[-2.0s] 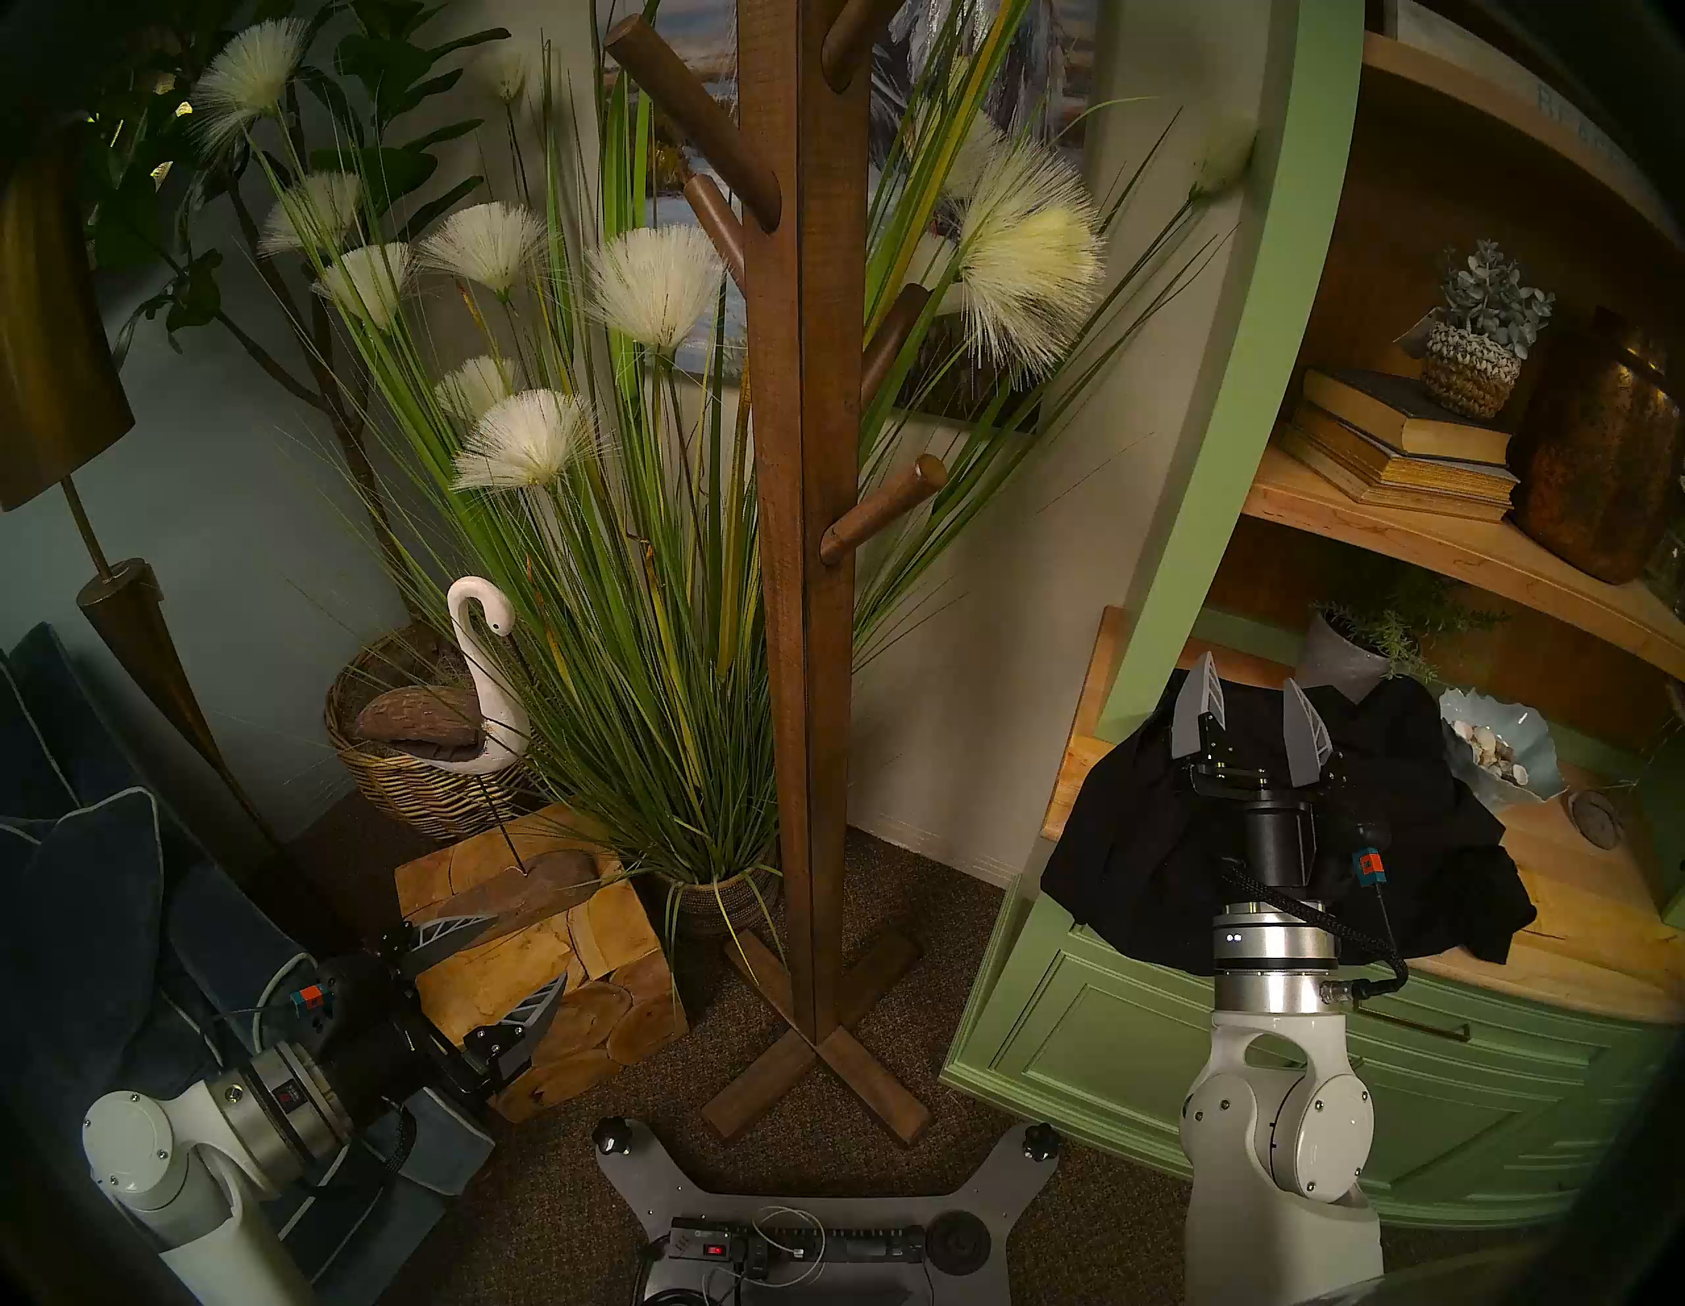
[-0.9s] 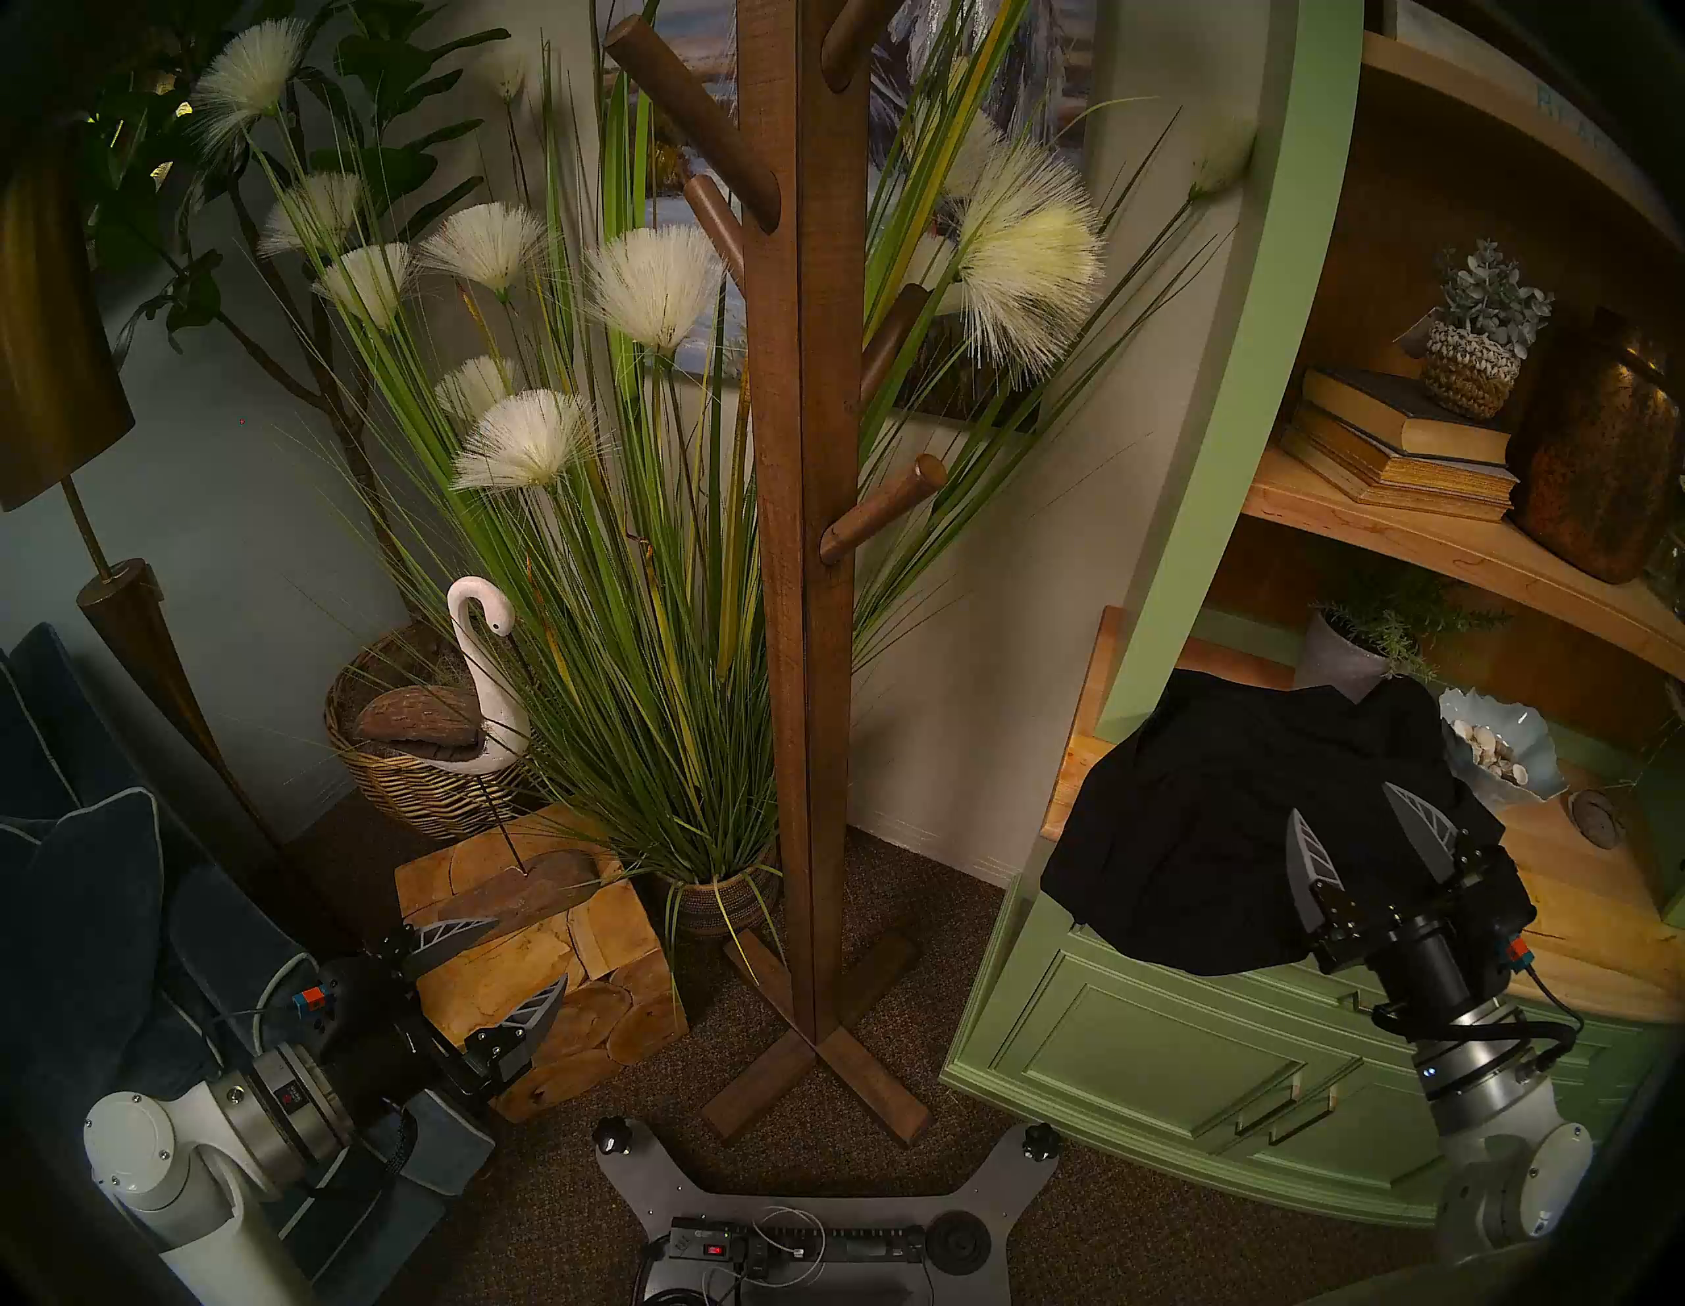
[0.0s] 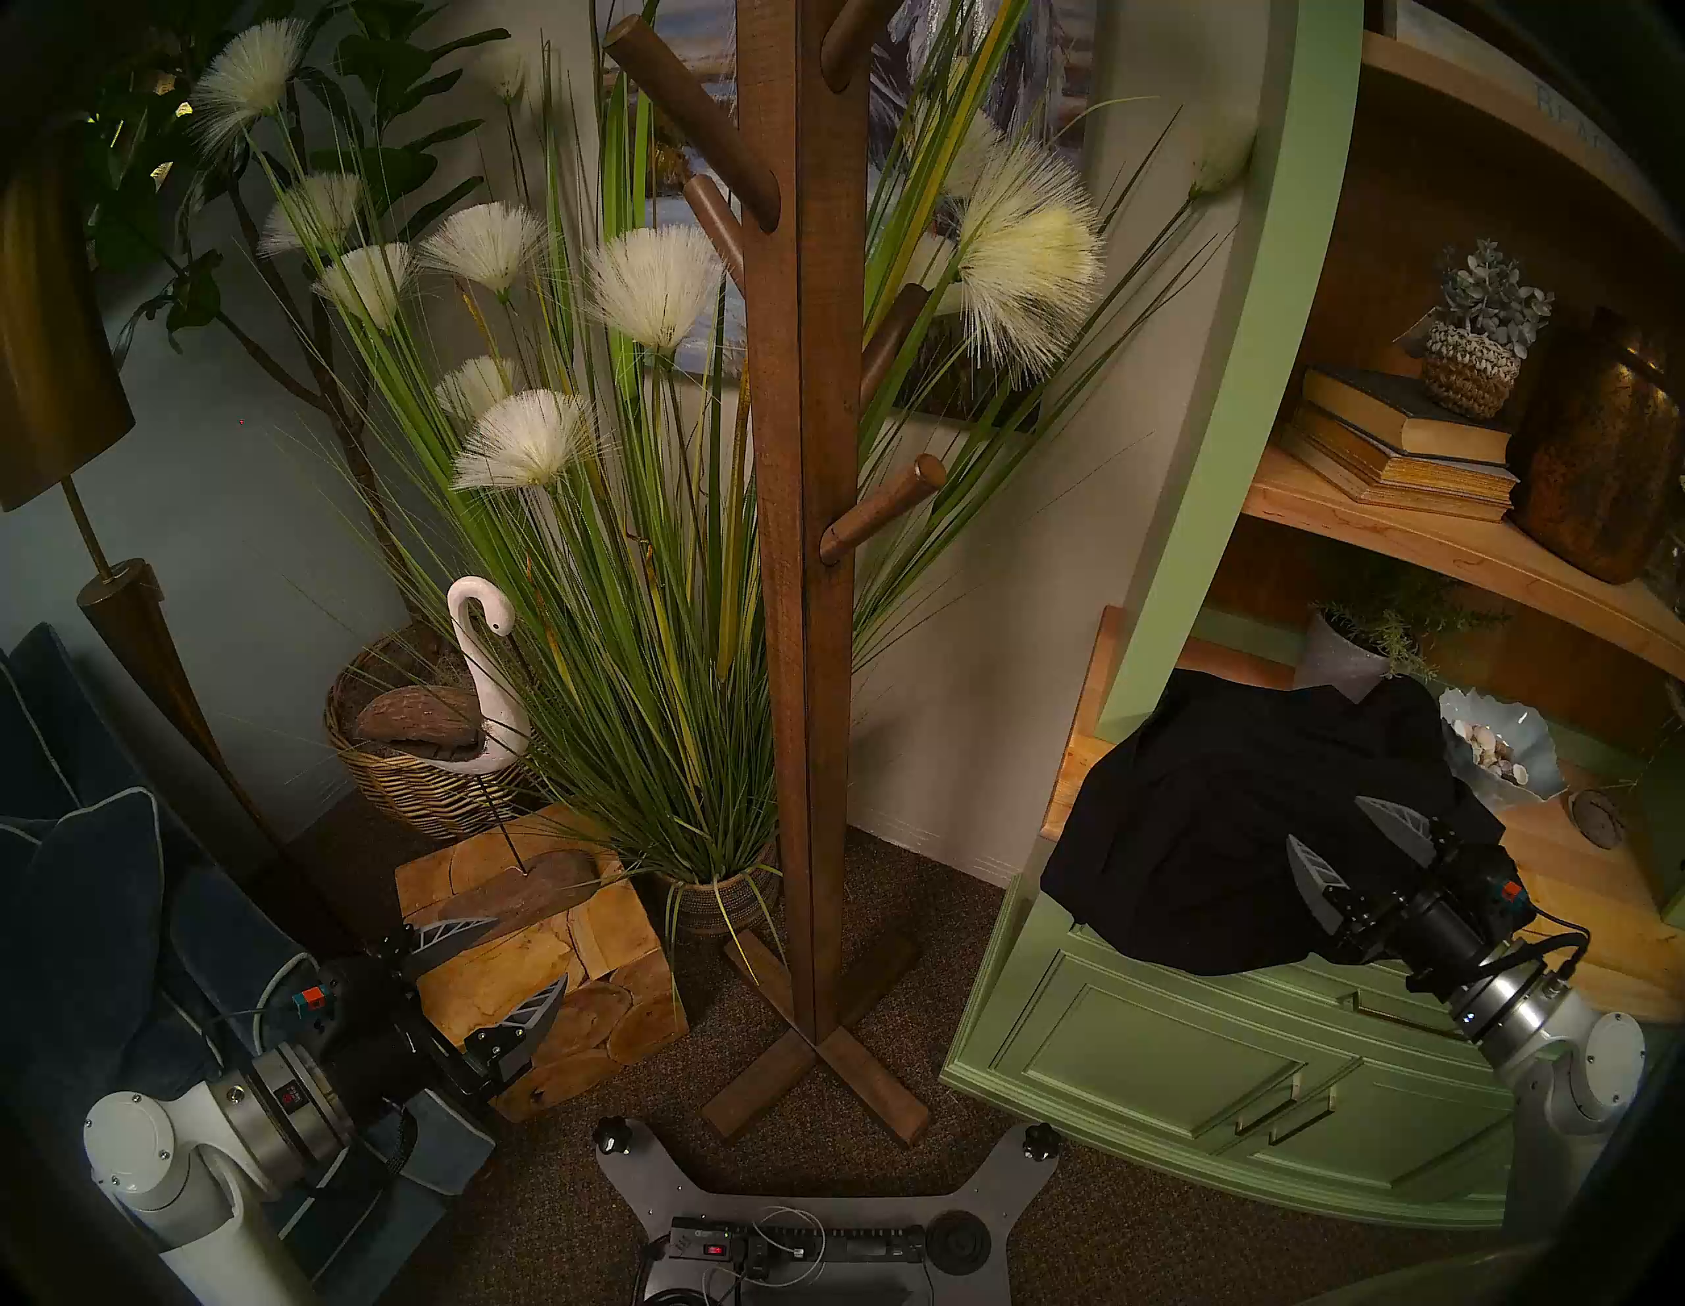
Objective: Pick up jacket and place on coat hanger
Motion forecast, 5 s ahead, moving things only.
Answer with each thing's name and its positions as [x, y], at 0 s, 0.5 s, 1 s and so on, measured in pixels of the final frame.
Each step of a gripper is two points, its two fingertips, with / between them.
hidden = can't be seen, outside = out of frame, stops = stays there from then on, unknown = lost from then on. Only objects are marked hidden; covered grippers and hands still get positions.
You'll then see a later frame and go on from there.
black jacket: [1274, 824] [1274, 824] [1274, 824] [1274, 824] [1277, 824] [1286, 827] [1275, 843] [1250, 857] [1238, 846] [1219, 802] [1201, 758]
robot's right gripper: [1395, 838]/[1330, 877] [1325, 813]/[1263, 853] [1297, 796]/[1236, 832] [1261, 817]/[1202, 851] [1254, 823]/[1200, 855] [1273, 837]/[1243, 857] [1245, 872]/[1236, 880] [1256, 844]/[1246, 854] [1312, 778]/[1301, 789] [1350, 676]/[1338, 686] [1409, 524]/[1398, 533]

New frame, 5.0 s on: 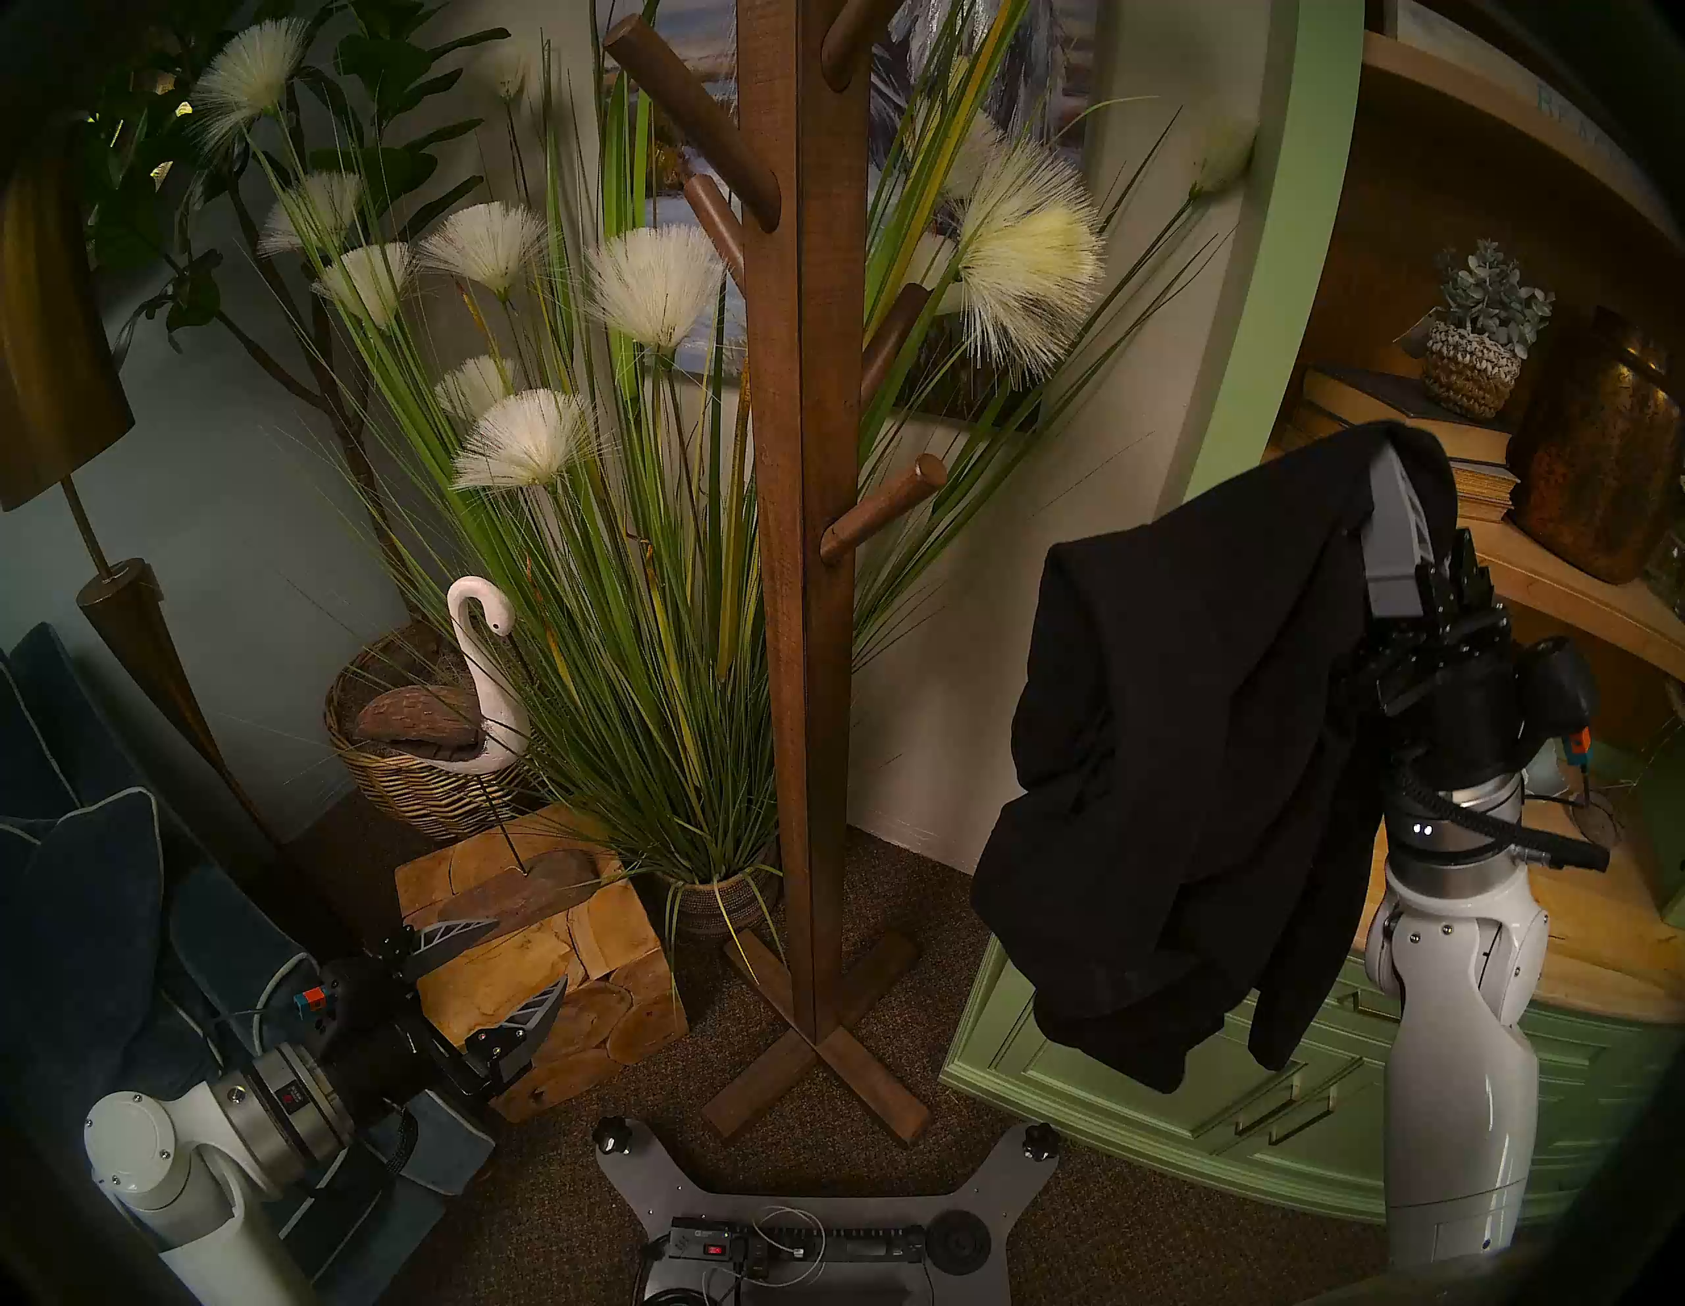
black jacket: [1201, 758] [1137, 700] [1073, 669] [1035, 641] [1015, 586] [1006, 539] [944, 560] [952, 626] [929, 698] [857, 766] [872, 775]
robot's right gripper: [1409, 524]/[1398, 533] [1355, 386]/[1344, 389] [1195, 374]/[1181, 374] [1141, 362]/[1126, 360] [1143, 294]/[1127, 292] [1163, 227]/[1145, 224] [1001, 273]/[982, 275] [1053, 392]/[1034, 395] [1098, 514]/[1083, 518] [1171, 550]/[1089, 576] [1203, 639]/[1125, 669]

